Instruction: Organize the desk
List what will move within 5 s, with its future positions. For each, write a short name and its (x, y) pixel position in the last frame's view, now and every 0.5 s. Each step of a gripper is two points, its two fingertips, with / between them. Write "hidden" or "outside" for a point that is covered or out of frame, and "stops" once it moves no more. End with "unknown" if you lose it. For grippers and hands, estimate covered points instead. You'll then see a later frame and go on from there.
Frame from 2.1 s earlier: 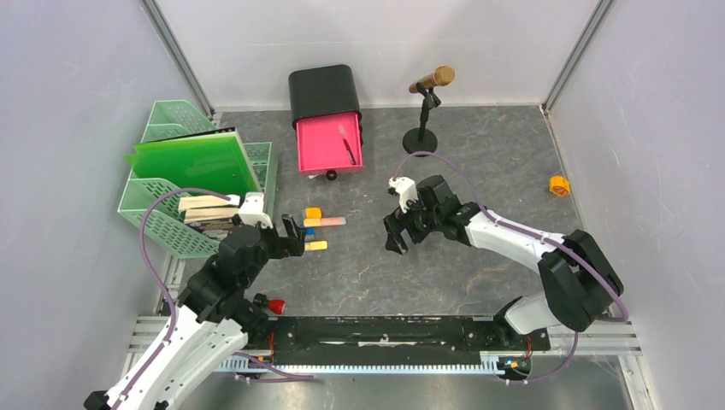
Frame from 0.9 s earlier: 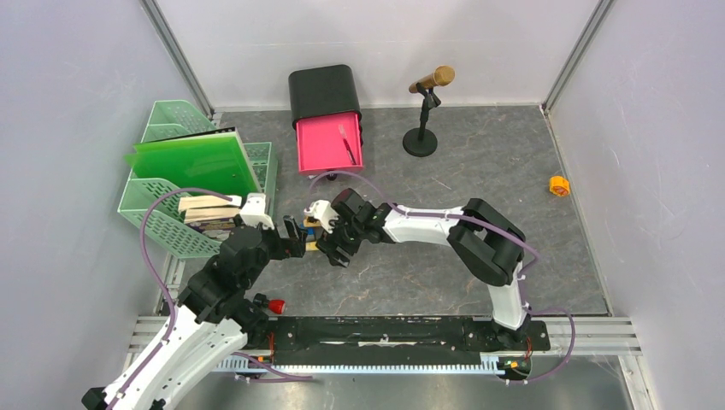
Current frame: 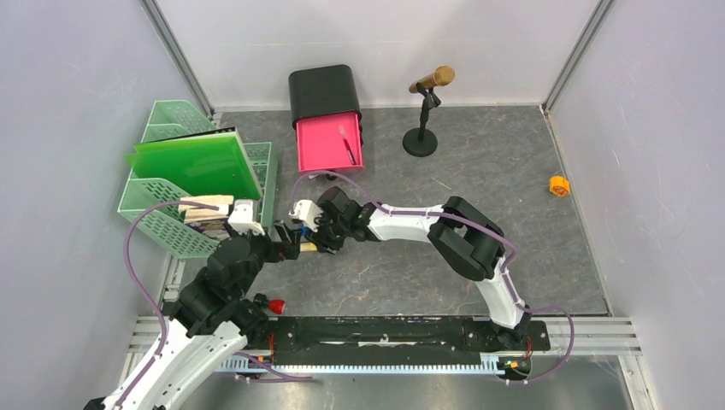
yellow highlighter: (309, 247) (314, 256) (350, 259) (361, 261) (361, 261) (362, 261) (362, 258) (362, 244) (377, 240) (381, 233) (376, 231)
robot's left gripper: (268, 227)/(300, 228) (268, 228)/(300, 228) (269, 228)/(301, 229) (270, 229)/(301, 229) (274, 231)/(306, 232) (277, 234)/(309, 235) (279, 234)/(311, 236) (283, 236)/(314, 239) (285, 237)/(316, 241) (290, 238)/(321, 244) (295, 240)/(325, 248)
robot's right gripper: (320, 250)/(322, 241) (326, 258)/(327, 251) (361, 269)/(362, 262) (374, 270)/(381, 250) (366, 260)/(373, 240) (363, 265)/(367, 251) (364, 259)/(365, 254) (363, 250)/(366, 245) (379, 244)/(383, 240) (382, 236)/(387, 232) (377, 233)/(381, 229)

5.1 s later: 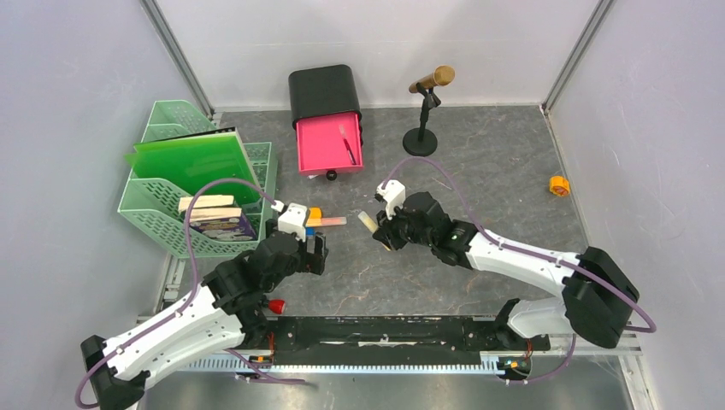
yellow highlighter: (375, 231) (377, 227) (359, 193) (338, 153) (320, 134) (324, 138) (324, 138) (328, 163) stops
robot's right gripper: (375, 233)/(379, 229) (379, 230)/(383, 225) (361, 196)/(365, 192) (339, 157)/(344, 153) (321, 138)/(326, 135) (326, 142)/(330, 139) (326, 141)/(333, 136) (319, 145)/(341, 130) (338, 150)/(362, 132) (372, 206)/(393, 186) (377, 233)/(395, 212)

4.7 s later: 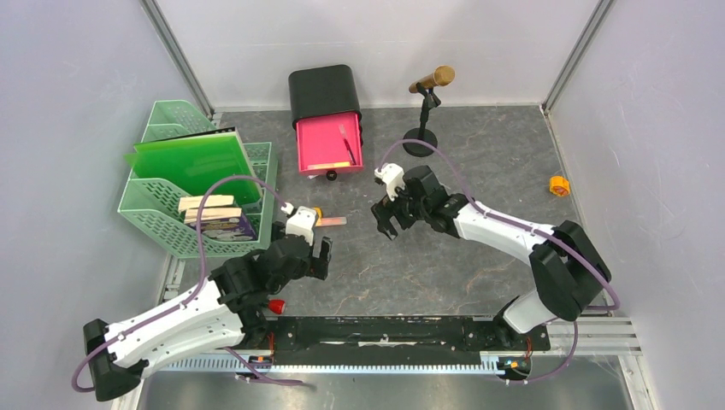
orange highlighter: (325, 222) (325, 222) (325, 222) (325, 222) (325, 222) (325, 222) (325, 222) (331, 227) (353, 233) (367, 241) (359, 224)
robot's left gripper: (298, 245)/(329, 254) (293, 241)/(326, 246) (308, 242)/(338, 245) (303, 218)/(327, 211) (293, 188)/(315, 187) (287, 186)/(310, 187) (279, 187)/(302, 188) (265, 197)/(290, 196) (269, 217)/(297, 215) (279, 228)/(307, 227) (279, 236)/(308, 237)
robot's right gripper: (379, 227)/(398, 206) (373, 232)/(390, 212) (354, 226)/(370, 205) (340, 225)/(353, 202) (322, 226)/(332, 201) (328, 226)/(332, 213) (328, 228)/(330, 221) (334, 231)/(335, 224) (358, 240)/(360, 234) (372, 250)/(375, 244) (366, 233)/(369, 227)

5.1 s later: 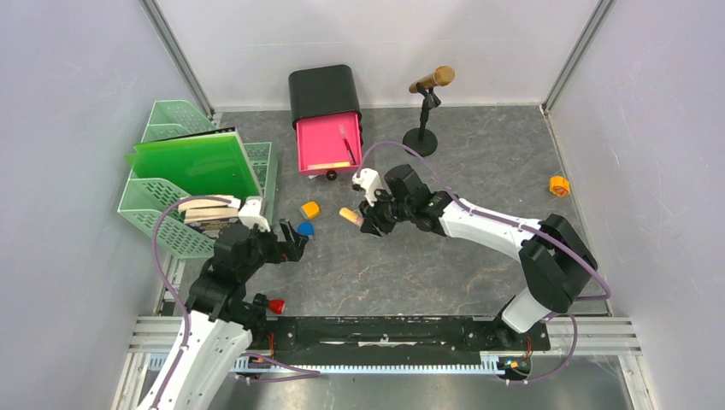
orange highlighter: (357, 221) (341, 185) (328, 156) (324, 140) (319, 135) (322, 139) (325, 152) (327, 160) stops
robot's left gripper: (278, 236)/(306, 236) (277, 236)/(304, 236) (272, 235)/(301, 234) (271, 235)/(300, 233) (268, 235)/(298, 232) (268, 235)/(298, 233) (268, 235)/(298, 233) (268, 235)/(298, 232) (285, 238)/(313, 238) (299, 222)/(325, 215) (293, 209)/(320, 201)
robot's right gripper: (363, 228)/(366, 222) (344, 197)/(348, 191) (329, 160)/(334, 155) (327, 148)/(332, 143) (321, 141)/(327, 136) (324, 146)/(329, 141) (321, 149)/(337, 134) (326, 156)/(348, 135) (367, 204)/(391, 188) (369, 226)/(392, 218) (363, 211)/(378, 214)

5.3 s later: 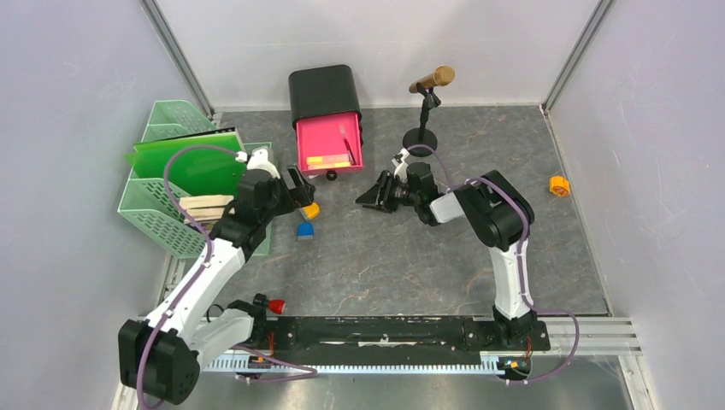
robot's left gripper: (284, 195)/(312, 187) (273, 184)/(303, 178) (265, 188)/(296, 182) (261, 195)/(293, 190) (258, 202)/(290, 198) (257, 206)/(289, 201) (252, 211)/(285, 206) (252, 215)/(285, 210) stops
robot's right gripper: (358, 200)/(364, 204) (355, 183)/(357, 186) (348, 158)/(349, 161) (343, 152)/(344, 154) (339, 152)/(340, 153) (334, 163)/(335, 164) (336, 170)/(336, 171) (347, 163)/(347, 163) (348, 157)/(348, 157) (345, 155)/(345, 155) (337, 171)/(337, 171)

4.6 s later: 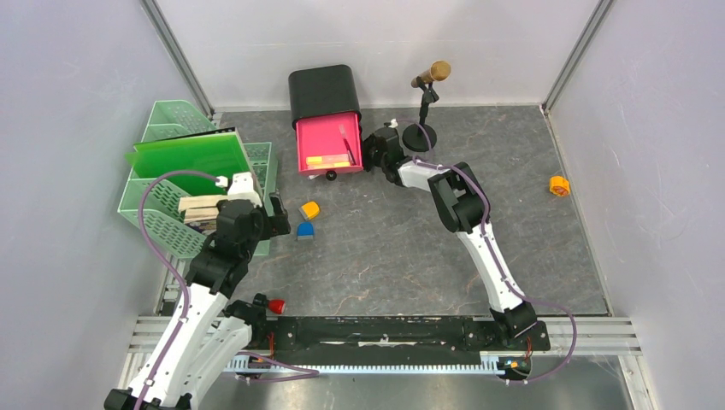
robot's left gripper: (251, 216)/(284, 211) (250, 217)/(283, 212) (250, 219)/(283, 213) (250, 220)/(282, 214) (250, 220)/(282, 214) (250, 220)/(283, 214) (250, 220)/(282, 214) (268, 220)/(299, 217) (288, 212)/(315, 207) stops
robot's right gripper: (344, 157)/(344, 157) (338, 175)/(338, 175) (335, 191)/(335, 191) (338, 184)/(340, 185) (332, 174)/(334, 175) (329, 177)/(330, 179) (326, 183)/(327, 184) (331, 207)/(332, 208) (342, 208)/(344, 210) (333, 180)/(335, 182) (330, 164)/(331, 166)

